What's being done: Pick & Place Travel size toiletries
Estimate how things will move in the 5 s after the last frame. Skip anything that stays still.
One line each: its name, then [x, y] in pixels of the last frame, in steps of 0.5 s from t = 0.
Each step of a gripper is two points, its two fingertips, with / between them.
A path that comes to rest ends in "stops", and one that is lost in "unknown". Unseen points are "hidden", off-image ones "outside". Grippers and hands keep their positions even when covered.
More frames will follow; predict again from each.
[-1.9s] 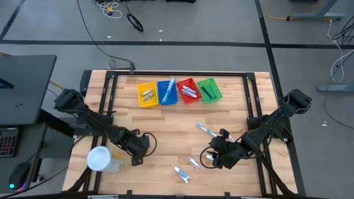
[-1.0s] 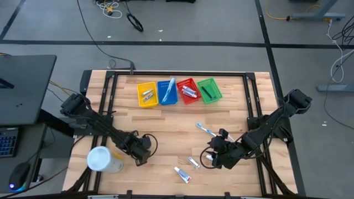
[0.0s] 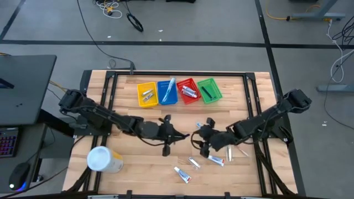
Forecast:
small black tube: [187, 135] [189, 134] [187, 133] [186, 133] [193, 123] [199, 116] hidden hidden hidden [211, 92] [211, 92]
robot's left gripper: [185, 137]/[185, 138] [187, 134]/[187, 135] [188, 131]/[188, 132] [187, 129]/[188, 131] [186, 128]/[187, 131] [182, 119]/[184, 125] [180, 113]/[182, 119] [179, 108]/[181, 114] [178, 104]/[180, 110] [173, 103]/[175, 109] [170, 110]/[172, 116]
robot's right gripper: [192, 140]/[194, 132] [182, 137]/[183, 129] [182, 136]/[182, 130] [183, 135]/[183, 133] [185, 135]/[186, 133] [204, 106]/[205, 105] [212, 89]/[213, 88] [208, 94]/[210, 92] [211, 92]/[215, 89] [215, 105]/[218, 102] [213, 124]/[215, 120]

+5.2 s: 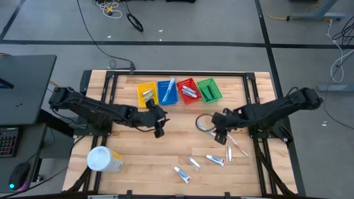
wrapped blue toothbrush: [209, 131] [209, 131] [209, 131] [209, 131] [209, 130] [199, 122] [191, 118] [189, 118] [189, 118] [185, 117] [181, 117]
robot's left gripper: [168, 113]/[170, 119] [164, 116]/[166, 122] [163, 115]/[165, 121] [163, 115]/[165, 121] [162, 114]/[165, 120] [164, 117]/[166, 123] [180, 123]/[182, 128] [181, 121]/[183, 126] [182, 120]/[184, 126] [185, 118]/[187, 124] [187, 113]/[189, 118]
robot's right gripper: [214, 131]/[216, 126] [211, 132]/[213, 127] [207, 131]/[210, 124] [205, 132]/[208, 126] [206, 130]/[207, 129] [199, 125]/[199, 123] [188, 118]/[188, 116] [187, 120]/[187, 118] [187, 119]/[187, 117] [184, 119]/[184, 117] [181, 119]/[181, 117]

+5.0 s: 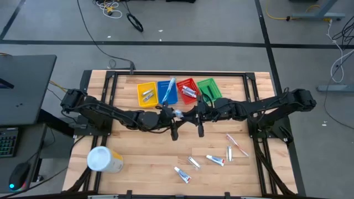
wrapped blue toothbrush: [181, 117] [181, 117] [178, 113] [173, 103] [168, 94] [165, 88] stops
robot's left gripper: [187, 113]/[189, 118] [188, 117]/[188, 118] [181, 113]/[182, 113] [167, 87]/[167, 87] [165, 89]/[166, 90] [164, 93]/[165, 94] [164, 89]/[167, 92] [164, 92]/[167, 97] [173, 131]/[172, 138] [174, 150]/[172, 157] [177, 156]/[175, 162]
robot's right gripper: [181, 119]/[181, 117] [181, 118]/[181, 115] [189, 114]/[191, 107] [195, 116]/[198, 109] [195, 116]/[198, 109] [195, 116]/[198, 109] [197, 117]/[199, 110] [198, 125]/[200, 118] [200, 139]/[202, 132] [200, 150]/[201, 142] [209, 156]/[210, 149]

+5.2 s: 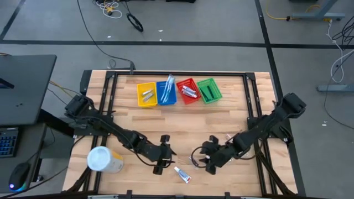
small clear bottle: [194, 163] [194, 163] [195, 161] [194, 159] [195, 139] [193, 127] [189, 127] [187, 126] [185, 124] [183, 122] [183, 119]
robot's left gripper: [176, 155]/[175, 162] [170, 145]/[170, 151] [171, 143]/[171, 150] [171, 143]/[171, 150] [171, 139]/[173, 145] [180, 129]/[182, 136] [190, 129]/[191, 136] [193, 122]/[193, 130] [193, 124]/[193, 129] [192, 124]/[192, 127] [190, 120]/[190, 123]
robot's right gripper: [200, 160]/[201, 153] [192, 161]/[194, 154] [193, 160]/[195, 155] [193, 157]/[194, 154] [190, 143]/[191, 140] [194, 125]/[195, 122] [190, 130]/[190, 127] [188, 126]/[188, 123] [184, 123]/[184, 119] [184, 123]/[184, 120] [186, 121]/[187, 114]

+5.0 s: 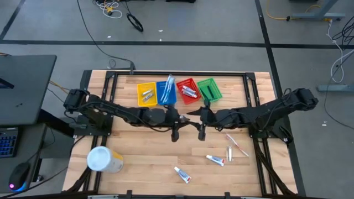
small clear bottle: [183, 119] [180, 112] hidden hidden hidden hidden [147, 97] stops
robot's left gripper: [190, 120]/[190, 123] [171, 100]/[172, 101] [147, 96]/[148, 97] [146, 99]/[147, 100] [143, 100]/[145, 101] [150, 95]/[152, 98] [165, 115]/[165, 118] [169, 133]/[169, 137] stops
robot's right gripper: [186, 121]/[187, 114] [193, 127]/[195, 119] [201, 132]/[203, 124] [201, 137]/[203, 130] [202, 143]/[203, 136] [203, 143]/[204, 136] [208, 149]/[210, 143] [209, 156]/[211, 148] [224, 145]/[227, 139] [235, 145]/[239, 139] [234, 143]/[237, 140]

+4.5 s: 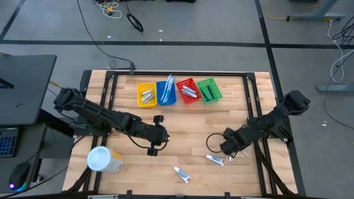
wrapped red toothbrush: [237, 145] [238, 144] [231, 142] [230, 142] [230, 141] [230, 140] [218, 133] [198, 122] [193, 119] [192, 117] [192, 113]
robot's left gripper: [170, 137]/[169, 140] [170, 136]/[169, 139] [166, 124]/[166, 127] [155, 119]/[155, 122] [157, 121]/[158, 125] [158, 121]/[159, 125] [158, 116]/[159, 120] [164, 121]/[164, 124] [186, 121]/[187, 127] [195, 116]/[196, 125] [196, 114]/[196, 116]
robot's right gripper: [235, 145]/[239, 139] [234, 143]/[237, 140] [227, 138]/[228, 136] [223, 138]/[224, 136] [223, 140]/[226, 135] [225, 136]/[226, 135] [215, 133]/[216, 132] [194, 123]/[194, 122] [191, 118]/[191, 117] [190, 116]/[190, 115] [190, 113]/[190, 112]

